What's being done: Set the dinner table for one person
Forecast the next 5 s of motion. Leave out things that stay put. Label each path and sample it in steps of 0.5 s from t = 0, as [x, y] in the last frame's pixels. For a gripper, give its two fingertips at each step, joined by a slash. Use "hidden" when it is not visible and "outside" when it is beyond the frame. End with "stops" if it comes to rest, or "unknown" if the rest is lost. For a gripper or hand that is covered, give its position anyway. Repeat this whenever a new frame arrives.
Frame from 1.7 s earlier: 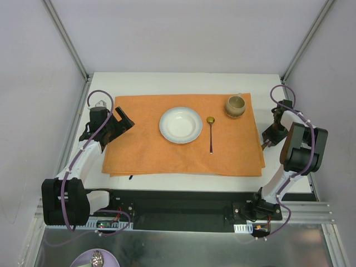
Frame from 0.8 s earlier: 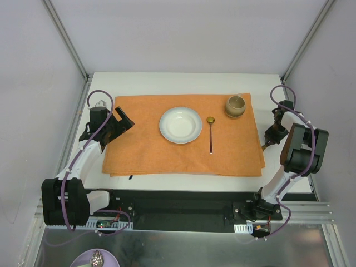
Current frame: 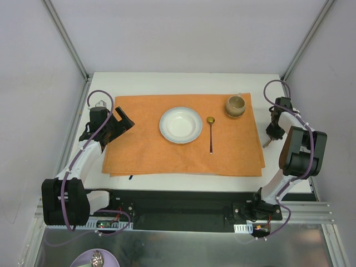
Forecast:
robot's right gripper: [273, 138]/[274, 139] [268, 133]/[270, 134] [267, 132]/[272, 135] [267, 135]/[271, 138] [266, 136]/[270, 139] [268, 137]/[269, 139] [269, 138]/[269, 138] [271, 135]/[271, 135] [270, 135]/[274, 138] stops

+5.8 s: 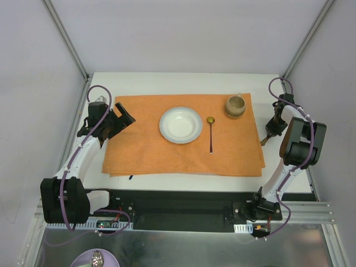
robot's right gripper: [270, 136]/[270, 136] [272, 132]/[272, 132] [271, 129]/[275, 132] [265, 135]/[269, 139] [263, 138]/[267, 142] [263, 139]/[268, 142] [264, 140]/[267, 142] [266, 141]/[266, 141] [271, 138]/[271, 138] [268, 137]/[274, 141] [266, 139]/[272, 144]

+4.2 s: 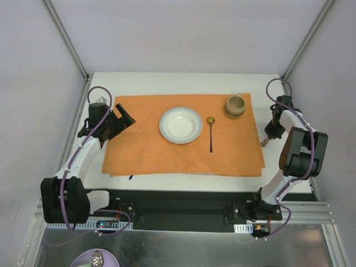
robot's right gripper: [271, 138]/[271, 138] [267, 138]/[273, 142] [266, 139]/[272, 144] [266, 140]/[271, 144] [267, 140]/[271, 144] [268, 141]/[271, 143] [268, 141]/[270, 143] [267, 139]/[270, 141] [269, 137]/[269, 137] [266, 134]/[271, 138] [264, 134]/[269, 137]

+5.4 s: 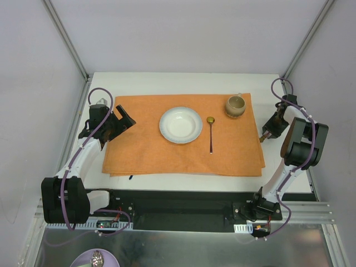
robot's right gripper: [264, 134]/[269, 137] [268, 134]/[268, 134] [266, 134]/[267, 134] [266, 131]/[269, 134] [261, 131]/[265, 134] [260, 131]/[265, 135] [262, 133]/[265, 135] [262, 133]/[264, 135] [265, 134]/[267, 135] [268, 133]/[271, 134] [268, 129]/[268, 129]

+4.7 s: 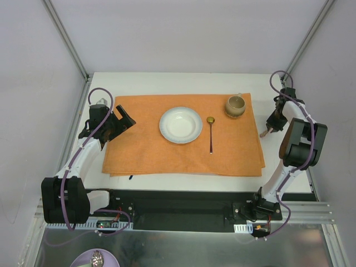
iridescent metal fork: [273, 127] [272, 127] [271, 127] [271, 127] [272, 127] [272, 127] [273, 124] [270, 122] stops
robot's right gripper: [270, 131]/[272, 132] [265, 128]/[268, 130] [262, 131]/[267, 134] [262, 131]/[267, 135] [264, 132]/[266, 134] [264, 133]/[266, 134] [269, 126]/[271, 127] [260, 124]/[265, 127] [268, 121]/[273, 125] [268, 116]/[274, 120] [269, 117]/[274, 121]

